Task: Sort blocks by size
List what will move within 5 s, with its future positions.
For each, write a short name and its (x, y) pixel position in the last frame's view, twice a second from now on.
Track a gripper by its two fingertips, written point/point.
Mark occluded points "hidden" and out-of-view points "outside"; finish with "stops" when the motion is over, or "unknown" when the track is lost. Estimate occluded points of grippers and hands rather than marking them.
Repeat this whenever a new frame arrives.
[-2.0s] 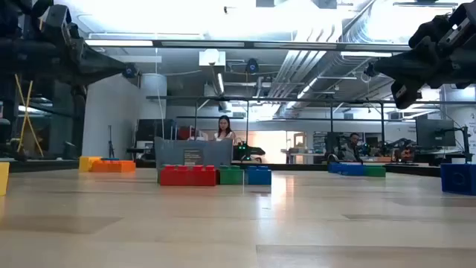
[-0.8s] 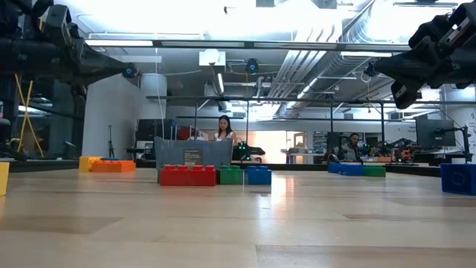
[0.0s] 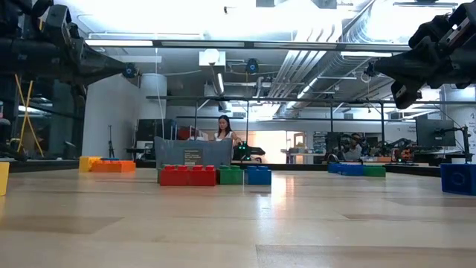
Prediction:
robot's left gripper: (126, 69)/(126, 69) (126, 69)/(126, 69) (124, 46)/(124, 46) (150, 20)/(150, 20) (119, 83)/(132, 80) (107, 136)/(119, 136) (111, 153)/(124, 157) (104, 158)/(117, 161) (105, 159)/(116, 161) (101, 164)/(111, 166) (104, 168)/(114, 170)

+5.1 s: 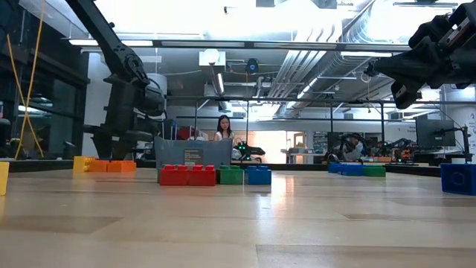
small blue block: hidden (125, 139) (172, 112) hidden hidden hidden hidden hidden hidden hidden hidden
small orange block: (99, 166) (99, 166) (99, 166) (99, 166) (100, 166) (104, 166) (108, 166) (150, 145) (191, 124) hidden hidden
robot's left gripper: (105, 168)/(114, 170) (126, 140)/(131, 141) (187, 124)/(192, 123) (179, 118)/(192, 114) (113, 135)/(111, 137) (102, 159)/(97, 164) (98, 169)/(94, 172) (125, 124)/(126, 125) (190, 129)/(195, 129) (231, 95)/(242, 82) (234, 107)/(227, 95)

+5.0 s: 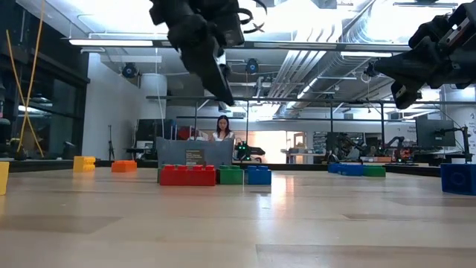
large orange block: (124, 166) (124, 166) (124, 166) (124, 166) (124, 166) (124, 166) (124, 166) (127, 161) (139, 137) (152, 112) (260, 25)
small green block: (231, 175) (231, 175) (230, 175) (228, 145) (199, 109) hidden hidden hidden hidden hidden hidden
robot's left gripper: (234, 107)/(227, 95) (238, 144)/(237, 142) (231, 185)/(236, 190) (243, 129)/(246, 128) (199, 120)/(202, 119) (194, 115)/(207, 111) (121, 132)/(141, 133) (118, 164)/(142, 163) (119, 170)/(130, 170) (153, 116)/(159, 112) (271, 28)/(274, 15)

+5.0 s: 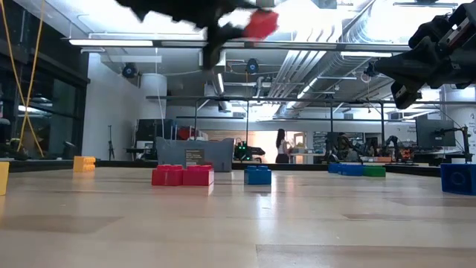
robot's left gripper: (271, 28)/(274, 15) outside outside outside outside outside (158, 23)/(162, 2) (167, 31)/(175, 7) (168, 29)/(175, 4) (162, 30)/(167, 5) (162, 31)/(167, 6)
robot's right gripper: (374, 69)/(374, 69) (374, 68)/(374, 69) (374, 69)/(374, 69) (374, 69)/(374, 69) (374, 69)/(374, 69) (364, 54)/(364, 54) (312, 48)/(312, 48) (276, 85)/(276, 85) (280, 119)/(279, 121) (269, 148)/(259, 147) (260, 174)/(249, 170)

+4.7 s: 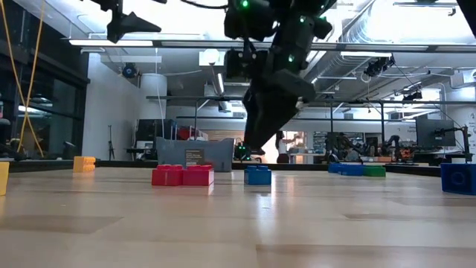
small blue block: (258, 176) (258, 176) (245, 148) hidden hidden hidden hidden hidden hidden hidden hidden
robot's left gripper: (162, 30)/(167, 5) (162, 31)/(168, 6) outside outside outside outside (150, 1)/outside (150, 7)/outside (159, 17)/outside (161, 20)/outside (161, 21)/outside
robot's right gripper: (258, 151)/(250, 149) (264, 185)/(252, 180) (240, 145)/(238, 141) (201, 88)/(208, 88) (194, 86)/(207, 94) (209, 136)/(230, 149) (205, 147)/(233, 156) (212, 162)/(231, 166) (248, 164)/(263, 164) (181, 132)/(198, 142) (189, 159)/(190, 160)

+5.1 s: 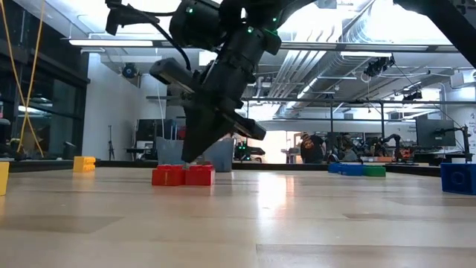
red block: (200, 176) (260, 176) (271, 176) (271, 176) (271, 176) (271, 176) (279, 176) (290, 139) hidden hidden hidden
robot's left gripper: (161, 21)/outside (161, 21)/outside (162, 20)/outside (165, 15)/outside (162, 22)/outside (162, 21)/outside (162, 22)/outside (163, 19)/outside (179, 21)/outside (209, 27)/outside (199, 47)/(208, 22)
robot's right gripper: (191, 160)/(192, 160) (255, 166)/(255, 166) (300, 130)/(300, 130) (262, 123)/(269, 126) (247, 135)/(271, 144) (266, 161)/(292, 166) (265, 178)/(292, 182) (280, 138)/(294, 142) outside outside outside

